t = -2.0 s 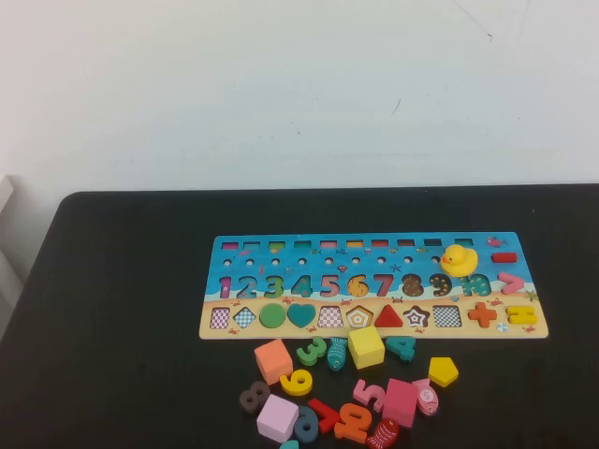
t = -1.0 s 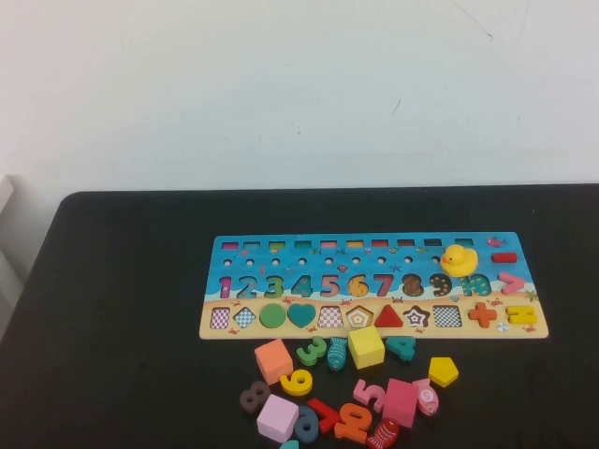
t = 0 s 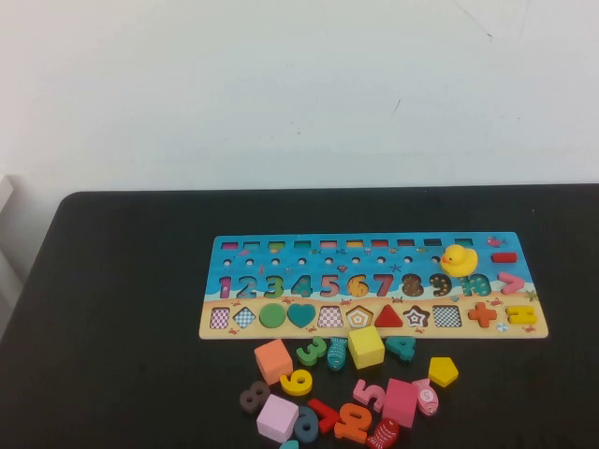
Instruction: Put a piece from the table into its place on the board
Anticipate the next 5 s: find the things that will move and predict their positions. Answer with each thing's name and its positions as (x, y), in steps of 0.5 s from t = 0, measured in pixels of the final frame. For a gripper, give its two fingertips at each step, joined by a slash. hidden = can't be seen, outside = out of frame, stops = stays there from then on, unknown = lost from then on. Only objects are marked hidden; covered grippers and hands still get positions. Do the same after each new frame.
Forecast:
yellow pentagon piece: (444, 371) (444, 371) (444, 371) (444, 371) (444, 371) (444, 371) hidden hidden hidden hidden (422, 311)
robot's right gripper: outside outside (544, 324)/(545, 322) (475, 353)/(488, 346) (447, 371)/(472, 350) (448, 369)/(470, 349) (442, 389)/(461, 367) (436, 384)/(454, 363) (435, 380)/(451, 361) (444, 346)/(459, 324) (422, 325)/(436, 303)

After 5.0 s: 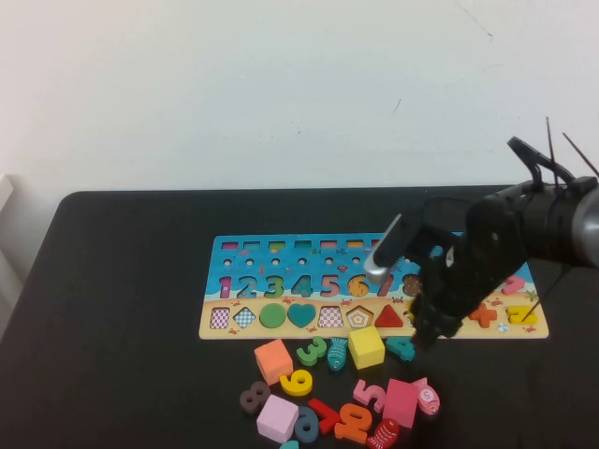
yellow pentagon piece: (422, 311) (357, 283) (363, 315) (361, 316) (363, 316) (365, 317) (363, 317) (364, 317) (367, 317) (373, 316) (373, 316)
number and shape puzzle board: (371, 286) (371, 286) (371, 286) (371, 286) (373, 287) (377, 289) (377, 289) (377, 289) (378, 289) stops
robot's right gripper: (422, 325)/(436, 303) (350, 298)/(369, 283) (356, 322)/(376, 311) (348, 325)/(368, 313) (351, 322)/(374, 311) (350, 324)/(381, 309) (336, 287)/(352, 280) (340, 311)/(341, 311) (351, 315)/(352, 314) (353, 311)/(355, 311) (338, 258)/(339, 257)

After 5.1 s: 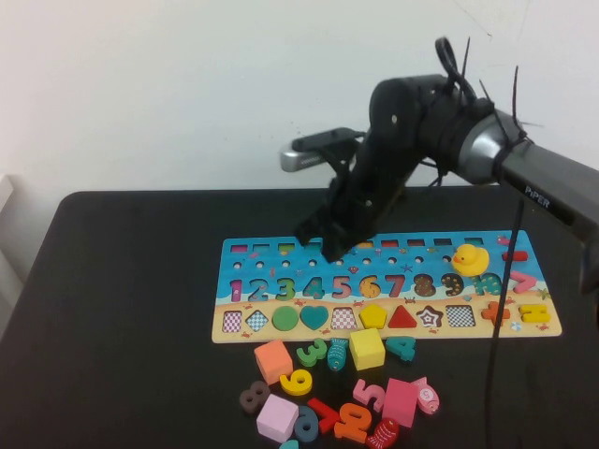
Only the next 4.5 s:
robot's right gripper: (327, 254)/(328, 253) (257, 224)/(259, 223) (390, 203)/(391, 202) (557, 320)/(559, 317) outside outside outside outside outside outside

